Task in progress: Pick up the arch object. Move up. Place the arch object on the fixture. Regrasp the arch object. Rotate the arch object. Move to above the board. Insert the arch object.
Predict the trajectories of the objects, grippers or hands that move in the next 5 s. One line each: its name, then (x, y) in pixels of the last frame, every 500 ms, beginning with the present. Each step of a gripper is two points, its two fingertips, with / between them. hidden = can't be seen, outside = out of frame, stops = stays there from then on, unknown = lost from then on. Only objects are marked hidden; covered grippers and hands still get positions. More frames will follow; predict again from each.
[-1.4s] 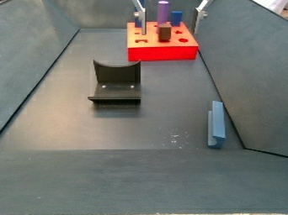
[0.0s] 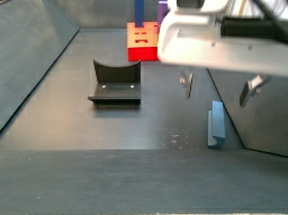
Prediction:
light blue arch block: (216, 125) (216, 125) (216, 125) (216, 125) (216, 125) (213, 125) (211, 125) (211, 125) (213, 119) (215, 111) (218, 103)
gripper: (190, 97)/(237, 104) (196, 113)/(241, 121) (198, 122)/(242, 130) (197, 125)/(239, 133) (182, 127)/(222, 136) (184, 130)/(224, 140) (197, 132)/(215, 136) (199, 132)/(217, 137) (198, 131)/(217, 135) (203, 121)/(223, 125) (204, 113)/(225, 118)

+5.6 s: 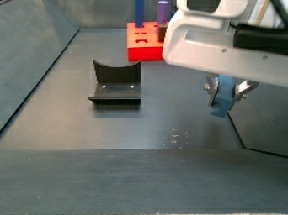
light blue arch block: (223, 92) (230, 76) (239, 57) (199, 43) (164, 31) (144, 25) (128, 15) (121, 23) (118, 36) (117, 56) hidden
gripper: (208, 101)/(231, 106) (213, 89)/(237, 94) (220, 70)/(246, 75) (182, 54)/(203, 55) (154, 41)/(171, 42) (136, 37)/(151, 38) (118, 27)/(136, 28) (110, 28)/(129, 27) (107, 37)/(125, 37) (110, 64)/(126, 64) (109, 85)/(124, 85)

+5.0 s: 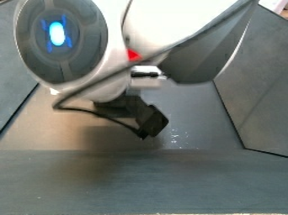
gripper: (109, 85)/(124, 85) (99, 85)/(131, 85) (95, 66)/(130, 67) (92, 47)/(129, 47) (93, 11)/(131, 9) (94, 8)/(131, 5) (94, 10)/(132, 6) (94, 9)/(133, 6) (94, 7)/(134, 5) (94, 6)/(134, 3) (97, 24)/(136, 20)

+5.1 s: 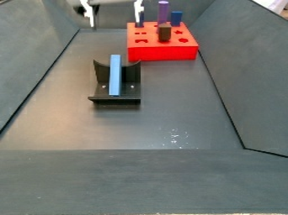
light blue arch block: (115, 75) (115, 75) (116, 75) (121, 71) (139, 53) (168, 24) (193, 5) (191, 6) (188, 8) (186, 14) (184, 31)
gripper: (98, 30)/(136, 26) (102, 55)/(136, 52) (103, 72)/(135, 70) (115, 69)/(130, 67) (133, 48)/(150, 46) (158, 19)/(176, 18) outside outside outside outside (176, 24)/(193, 24)

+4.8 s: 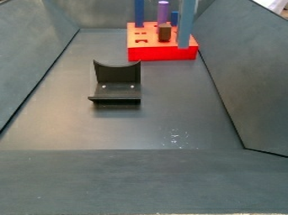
light blue arch block: (185, 22) (182, 46) (178, 65) (177, 72) stops
gripper: (178, 11)/(196, 11) (174, 38)/(191, 38) (171, 60)/(186, 60) (170, 69)/(184, 69) (161, 63)/(193, 64) (163, 42)/(199, 43) (164, 41)/(200, 46) (166, 39)/(198, 48) (170, 37)/(194, 50) (175, 37)/(189, 51) (179, 38)/(186, 53)

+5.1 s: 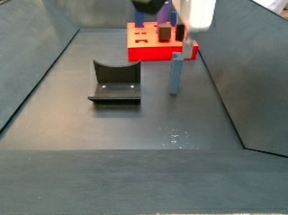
light blue arch block: (176, 73) (176, 73) (175, 67) (175, 47) (175, 22) (177, 4) hidden hidden hidden hidden hidden
gripper: (178, 42)/(185, 57) (176, 59)/(182, 75) (176, 63)/(178, 70) (176, 42)/(179, 49) (177, 17)/(180, 22) outside outside outside outside outside outside

